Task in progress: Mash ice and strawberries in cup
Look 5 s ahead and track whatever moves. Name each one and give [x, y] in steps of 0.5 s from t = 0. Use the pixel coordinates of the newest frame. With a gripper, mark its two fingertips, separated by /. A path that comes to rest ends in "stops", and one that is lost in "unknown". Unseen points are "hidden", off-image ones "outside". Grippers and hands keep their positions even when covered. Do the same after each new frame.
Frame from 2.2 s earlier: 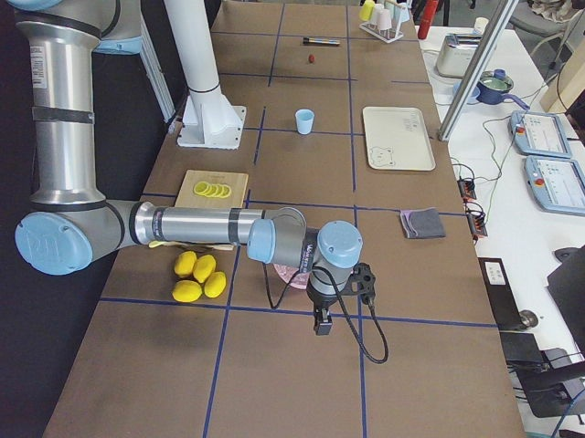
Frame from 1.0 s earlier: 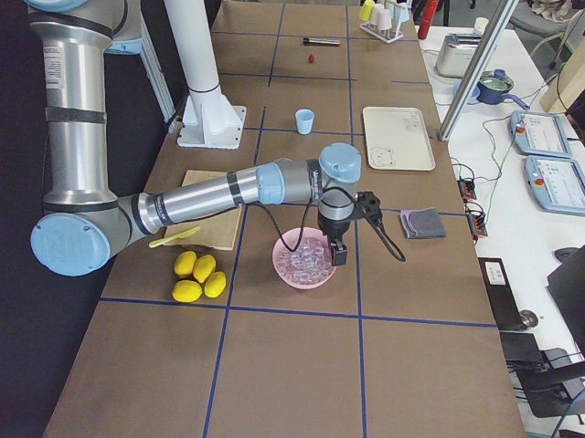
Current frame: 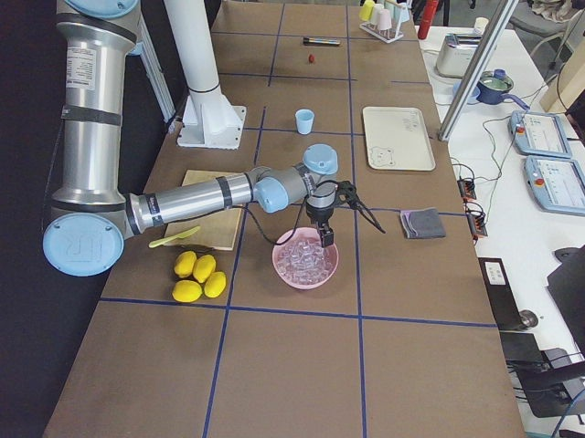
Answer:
clear ice cube: [309, 255] [309, 255] [309, 255] [309, 255] [309, 255] [309, 254] [310, 253] [313, 245] [316, 237] [323, 217] [334, 175]
robot's right gripper: [314, 225]/[324, 246] [309, 233]/[317, 252] [308, 236]/[314, 251] [304, 237]/[310, 251] [301, 242]/[306, 256] [300, 243]/[305, 256] [301, 245]/[305, 257] [302, 247]/[305, 255] [306, 239]/[308, 245] [324, 206]/[327, 211] [329, 165]/[331, 170]

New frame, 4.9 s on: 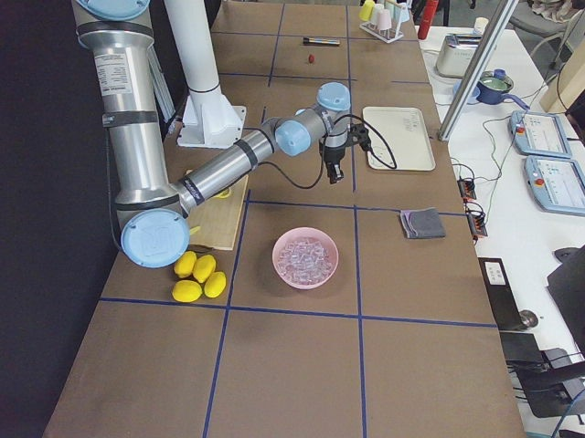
clear ice cube: [336, 180] [325, 158] [314, 135] [303, 113] hidden hidden hidden hidden hidden hidden hidden
robot's right gripper: [330, 172]/[333, 177] [321, 137]/[322, 142] [307, 115]/[308, 119] [303, 110]/[303, 114] [302, 112]/[302, 116] [305, 104]/[305, 117] [322, 115]/[323, 130] [326, 156]/[330, 173] [314, 202]/[324, 223] [308, 233]/[319, 254] [309, 252]/[319, 272]

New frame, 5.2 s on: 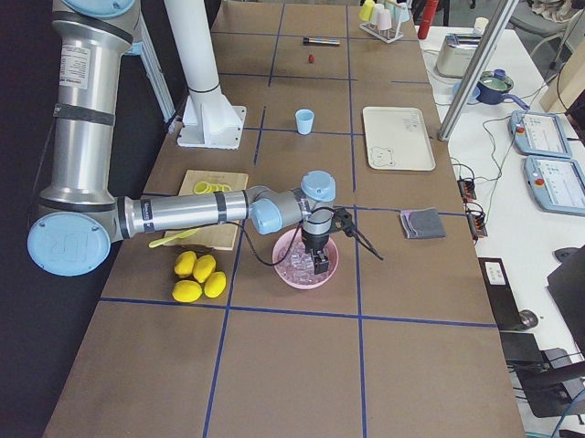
clear ice cube: [316, 266] [316, 266] [316, 265] [316, 264] [315, 263] [331, 236] [331, 198] [322, 159] [313, 121] [307, 107] [305, 109]
robot's right gripper: [309, 254]/[318, 273] [309, 253]/[316, 271] [306, 252]/[314, 268] [305, 254]/[312, 268] [307, 259]/[310, 265] [318, 243]/[321, 249] [344, 188]/[346, 193] [336, 138]/[336, 143] [317, 108]/[317, 111] [308, 106]/[307, 109] [305, 109]/[304, 112]

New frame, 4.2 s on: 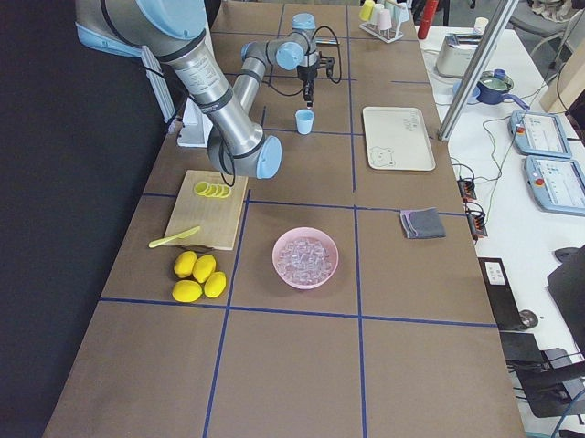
clear ice cube: [301, 266] [301, 266] [301, 266] [301, 266] [301, 266] [301, 266] [301, 266] [301, 266] [301, 266] [307, 254] [318, 232]
robot's right gripper: [312, 104]/[311, 107] [306, 108]/[306, 111] [305, 106]/[304, 113] [314, 102]/[312, 116] [332, 131]/[333, 146] [329, 180]/[335, 201] [303, 225]/[311, 248] [297, 242]/[304, 265] [292, 247]/[299, 267] [291, 253]/[295, 265] [294, 254]/[296, 259]

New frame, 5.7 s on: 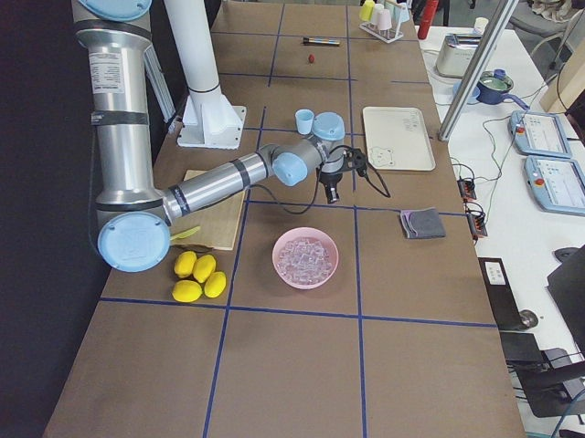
clear ice cube: [334, 201] [323, 165] [313, 129] [304, 112] [301, 115] hidden hidden hidden hidden hidden hidden
robot's left gripper: outside outside outside outside outside outside outside outside outside outside outside/[331, 4]
robot's right gripper: [330, 197]/[331, 202] [328, 139]/[328, 143] [314, 110]/[313, 114] [305, 112]/[304, 115] [303, 111]/[301, 118] [305, 106]/[302, 119] [320, 107]/[318, 121] [347, 129]/[348, 145] [358, 179]/[366, 200] [331, 250]/[341, 279] [293, 287]/[296, 321]

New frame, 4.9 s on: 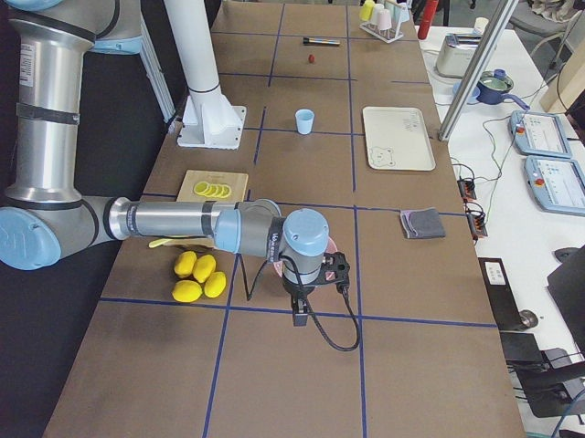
red strawberry: [311, 58] [311, 58] [311, 58] [311, 58] [311, 58] [311, 58] [311, 58] [312, 59] [313, 63] [313, 73] [308, 92]
robot's left gripper: outside/[331, 2] [333, 9]/[327, 16] [323, 32]/[318, 40] [316, 48]/[312, 56] [314, 53]/[310, 61] [315, 55]/[311, 63] [314, 58]/[312, 61] [319, 54]/[318, 57] [324, 54]/[323, 57] [312, 79]/[312, 83] [307, 99]/[308, 103]
robot's right gripper: [297, 285]/[300, 318] [289, 290]/[291, 324] stops

